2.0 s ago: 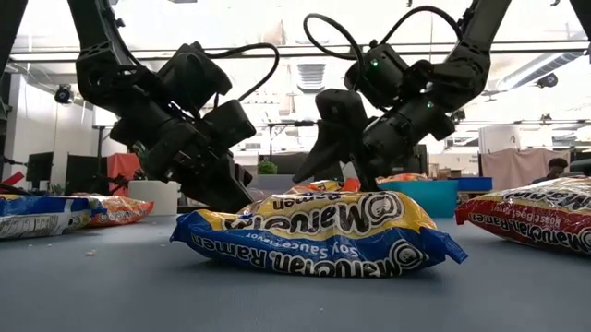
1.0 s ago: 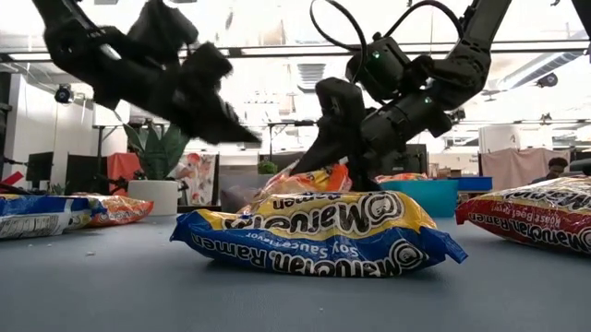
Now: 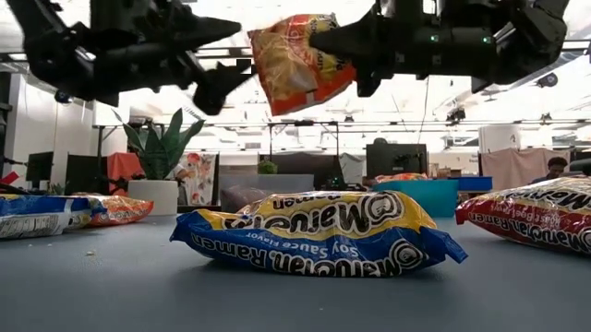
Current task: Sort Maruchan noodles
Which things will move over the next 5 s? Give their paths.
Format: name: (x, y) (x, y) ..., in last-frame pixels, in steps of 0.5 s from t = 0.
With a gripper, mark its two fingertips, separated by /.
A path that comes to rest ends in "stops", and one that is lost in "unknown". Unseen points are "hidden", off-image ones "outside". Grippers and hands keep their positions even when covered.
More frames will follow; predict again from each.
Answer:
orange ramen packet: (301, 63) (303, 66) (306, 73) (309, 104) (313, 121) (315, 118) (329, 122) (353, 134) (380, 149) (407, 165) (414, 167)
robot's left gripper: (256, 65)/(237, 28) (295, 72)/(283, 43) (296, 72)/(292, 61) (297, 115)/(295, 106) (306, 118)/(305, 110) (310, 114)/(309, 105) (310, 113)/(308, 99) (264, 54)/(256, 31) (247, 49)/(238, 26) (250, 54)/(243, 32) (250, 55)/(243, 32)
robot's right gripper: (312, 38)/(312, 46) (310, 43)/(311, 50) (312, 45)/(312, 55) (328, 50)/(329, 66) (317, 85)/(318, 97) (305, 91)/(304, 102) (309, 98)/(309, 101) (352, 109)/(351, 111) (393, 124)/(393, 124) (409, 161)/(409, 161) (406, 148)/(406, 147)

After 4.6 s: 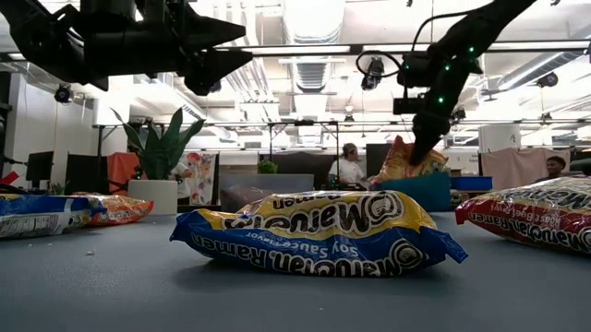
orange ramen packet: (413, 168) (414, 167) (415, 165) (416, 169) (416, 184) stops
robot's left gripper: (250, 54)/(243, 32) (250, 55)/(243, 32) (250, 54)/(243, 33) (250, 54)/(243, 33) (250, 54)/(243, 33) (249, 75)/(249, 55) (237, 129)/(243, 116) (108, 161)/(122, 159) (81, 179)/(97, 180) (71, 167)/(96, 155) (61, 195)/(81, 201)
robot's right gripper: (410, 163)/(410, 162) (407, 145)/(407, 145) (412, 152)/(412, 151) (412, 156)/(412, 156) (407, 154)/(409, 154) (373, 119)/(374, 121) (357, 96)/(357, 97) (359, 94)/(359, 96) (360, 86)/(360, 87) stops

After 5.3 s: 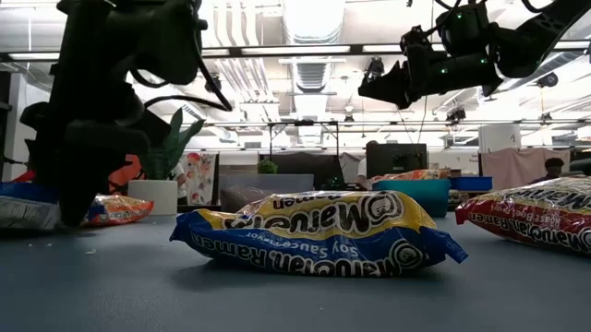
blue and yellow ramen packet: (28, 207) (27, 189) (82, 133) (90, 37) hidden hidden hidden hidden hidden hidden hidden
robot's left gripper: (52, 210)/(67, 222) (60, 209)/(63, 212) (122, 156)/(121, 156) (137, 12)/(136, 7) outside outside outside outside outside outside outside

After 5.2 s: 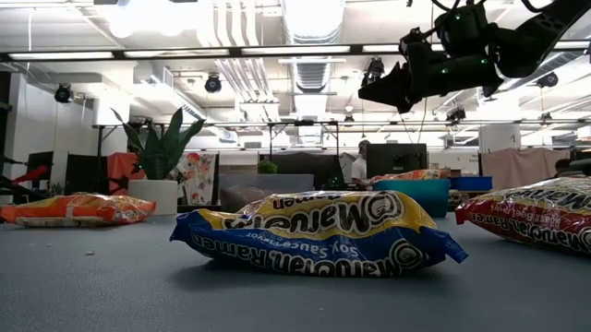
orange ramen packet: (81, 209) (81, 209) (81, 209) (81, 209) (81, 209) (84, 209) (89, 208) (120, 209) (203, 212) stops
robot's left gripper: outside outside outside (50, 77)/(50, 77) (78, 164)/(75, 168) (134, 201)/(132, 204) (113, 174)/(111, 180) (138, 202)/(138, 207) (226, 155)/(225, 157) (193, 179)/(187, 181) (190, 196)/(184, 198)
robot's right gripper: (360, 88)/(360, 90) (360, 89)/(360, 90) (361, 90)/(361, 92) (360, 86)/(360, 89) (371, 101)/(370, 104) (374, 101)/(373, 104) (374, 99)/(373, 103) (374, 99)/(373, 103) (371, 105)/(371, 108) (343, 79)/(343, 83) (291, 126)/(293, 132)

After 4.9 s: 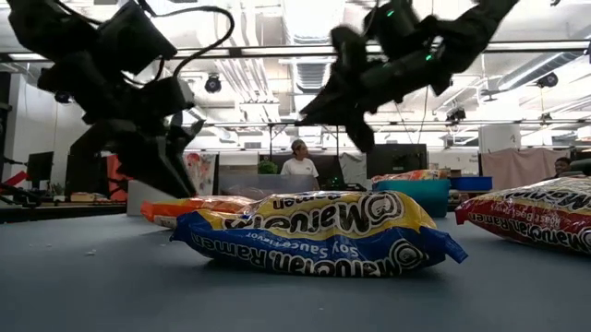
orange ramen packet: (203, 212) (203, 212) (205, 209) (205, 208) (203, 208) (200, 206) (200, 189) (255, 164) (306, 165) (358, 166) (409, 167)
robot's left gripper: (193, 192)/(187, 194) (182, 208)/(177, 210) (178, 221)/(173, 223) (180, 220)/(175, 222) (182, 218)/(178, 220) (185, 216)/(180, 217) (187, 179)/(177, 180) (195, 91)/(186, 83) (194, 70)/(186, 60) (198, 77)/(190, 68) (203, 77)/(197, 68)
robot's right gripper: (298, 113)/(300, 118) (274, 168)/(285, 185) (246, 190)/(266, 215) (230, 176)/(248, 202) (218, 179)/(235, 205) (221, 186)/(228, 197) (223, 174)/(227, 182) (257, 129)/(259, 136) (331, 95)/(332, 99) (389, 123)/(391, 124) (399, 153)/(401, 153)

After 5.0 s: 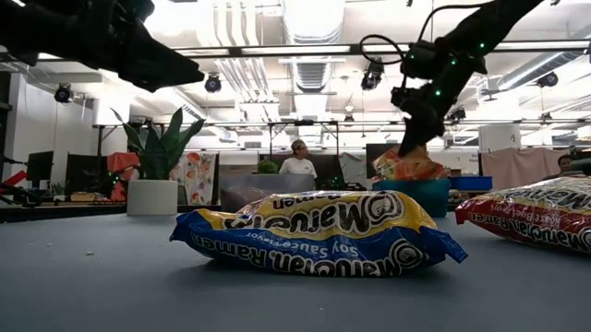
robot's left gripper: (203, 77)/(197, 68) (209, 77)/(204, 69) (210, 80)/(205, 73) (210, 81)/(205, 74) (211, 85)/(207, 78) (212, 91)/(208, 84) stops
robot's right gripper: (399, 153)/(401, 153) (398, 146)/(400, 146) (399, 148)/(404, 148) (404, 142)/(410, 143) (418, 164)/(418, 164) (414, 148)/(414, 148) (403, 132)/(410, 136) (426, 175)/(427, 175) (425, 182)/(425, 182) (408, 134)/(408, 134) (362, 68)/(362, 68)

